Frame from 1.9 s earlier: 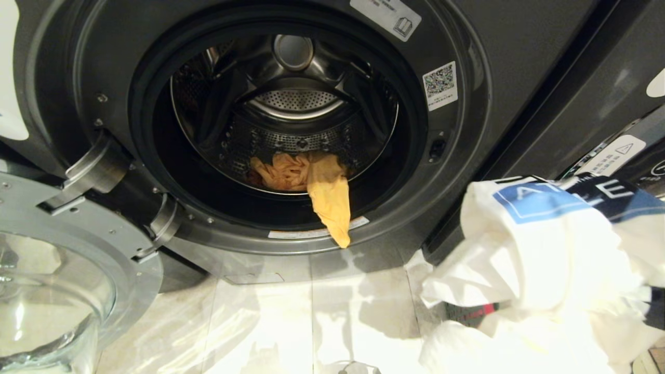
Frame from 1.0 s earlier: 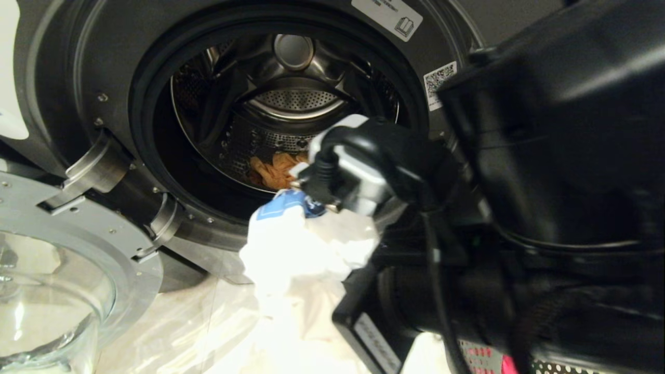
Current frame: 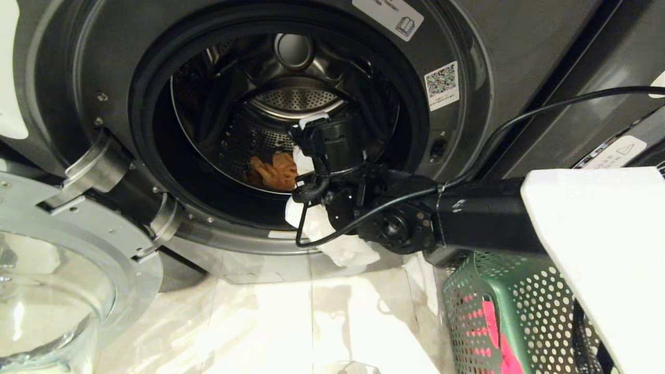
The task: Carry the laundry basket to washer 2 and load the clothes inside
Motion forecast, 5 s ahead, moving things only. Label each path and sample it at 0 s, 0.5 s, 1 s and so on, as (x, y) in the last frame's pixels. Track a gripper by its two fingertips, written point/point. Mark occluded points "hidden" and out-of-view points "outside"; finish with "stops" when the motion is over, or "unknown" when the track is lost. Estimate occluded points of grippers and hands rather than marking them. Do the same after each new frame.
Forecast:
white shirt with blue print: (327, 199) (309, 184) (314, 189) stops
robot's right gripper: (321, 167)/(327, 165) (295, 127)/(302, 123) (287, 129)/(313, 115) (289, 181)/(327, 155) (333, 273)/(381, 238) outside/(600, 356) (620, 369)/outside (591, 344)/outside (543, 343)/(597, 373) (516, 349)/outside (485, 341)/(521, 353)

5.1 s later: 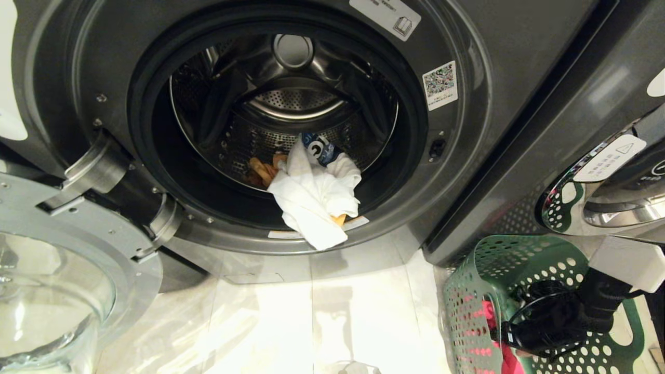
red garment: (492, 341) (492, 341) (492, 341) (497, 345) (512, 328) (531, 302) (517, 267) (411, 210) (305, 153) (303, 159) (317, 175)
robot's right gripper: (481, 340)/(517, 352) (463, 333)/(495, 341) (465, 330)/(484, 334) (482, 338)/(486, 339) (524, 338)/(529, 339) (592, 284)/(599, 283) (564, 293)/(566, 282) (419, 228)/(425, 216) (289, 106)/(300, 101) (303, 85)/(312, 80) (311, 85)/(319, 80)

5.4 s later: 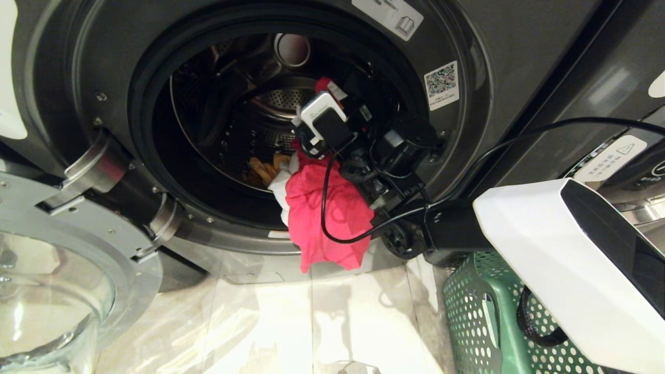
white shirt with blue print: (316, 190) (316, 190) (316, 190) (318, 190) (364, 190) (456, 198) (469, 201) (471, 202) (471, 200) (470, 196) (469, 192)
red garment: (328, 187) (329, 192) (329, 197) (332, 197) (383, 198) (480, 211) (496, 213) (498, 213) (498, 213) (494, 213) (490, 212)
orange garment: (310, 185) (310, 185) (310, 185) (312, 185) (355, 182) (437, 185) (449, 188) stops
round washer door with glass window: (36, 280) (36, 280) (36, 280) (38, 278) (66, 240) (131, 161) (144, 156) stops
robot's right gripper: (300, 100)/(328, 78) (303, 177)/(336, 144) (338, 250)/(381, 210) (419, 308)/(465, 255) (433, 308)/(481, 252) (448, 284)/(508, 251) (465, 261)/(535, 260) (439, 239)/(498, 245) (443, 227)/(499, 237) (460, 226)/(499, 234) (476, 228)/(482, 229)

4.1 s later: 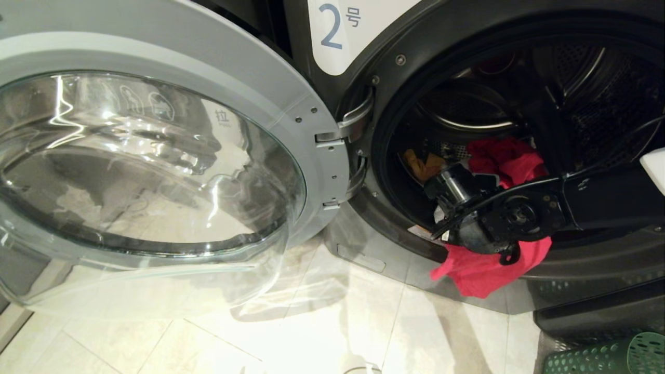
white shirt with blue print: (471, 199) (470, 196) (469, 192) (464, 181) (456, 171) (447, 159) (439, 154) (433, 153) stops
red garment: (498, 213) (493, 212) (489, 212) (488, 199) (477, 185) (468, 160) (463, 152) (459, 153) stops
orange garment: (451, 188) (450, 186) (450, 184) (446, 178) (445, 173) (455, 178) stops
robot's right gripper: (446, 226)/(501, 236) (462, 226)/(496, 233) (476, 224)/(481, 225) (481, 187)/(486, 188) (461, 176)/(466, 176) (449, 138)/(454, 137) (449, 109)/(454, 107) (447, 108)/(467, 102) (444, 127)/(480, 116) (489, 196)/(512, 187) (625, 287)/(628, 286)

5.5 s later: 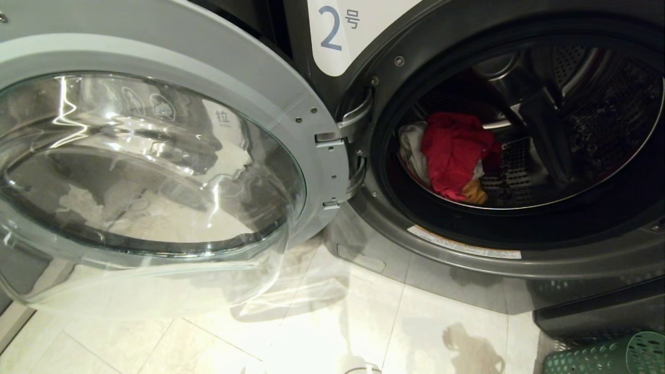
white shirt with blue print: (431, 154) (431, 154) (431, 154) (431, 154) (431, 154) (431, 154) (428, 165) (422, 182) (417, 199) (413, 211) (398, 214)
red garment: (457, 154) (457, 154) (457, 154) (457, 154) (457, 154) (457, 154) (452, 163) (443, 179) (434, 196) (428, 208) (413, 211)
orange garment: (459, 180) (459, 180) (459, 180) (459, 180) (459, 180) (459, 180) (455, 189) (447, 204) (440, 220) (436, 232) (421, 232)
round washer door with glass window: (146, 156) (146, 156) (146, 156) (146, 156) (146, 156) (146, 156) (156, 161) (173, 175) (194, 192) (208, 205) (191, 214)

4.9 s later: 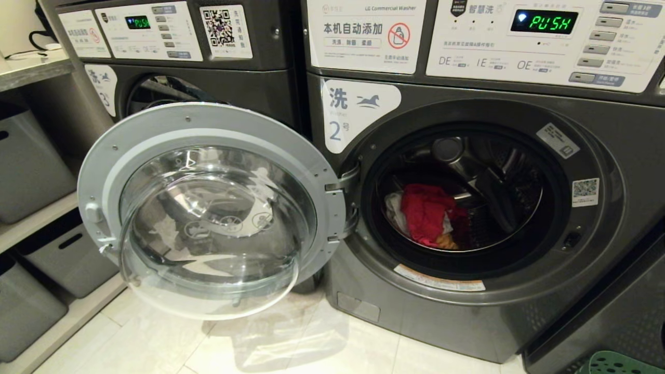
white shirt with blue print: (412, 215) (362, 211) (324, 211) (326, 203) (327, 200) (327, 197) stops
red garment: (427, 212) (375, 208) (337, 206) (339, 199) (339, 196) stops
orange garment: (434, 235) (386, 226) (349, 223) (351, 216) (351, 213) stops
round washer door with glass window: (212, 209) (136, 230) (91, 253) (106, 240) (111, 233) (116, 225) (119, 220) (119, 221) (118, 223) (163, 221) (261, 216)
robot's left gripper: outside outside outside outside outside outside outside outside/(3, 45) (18, 123)/(42, 110) (40, 159)/(65, 142) (86, 168)/(113, 149)

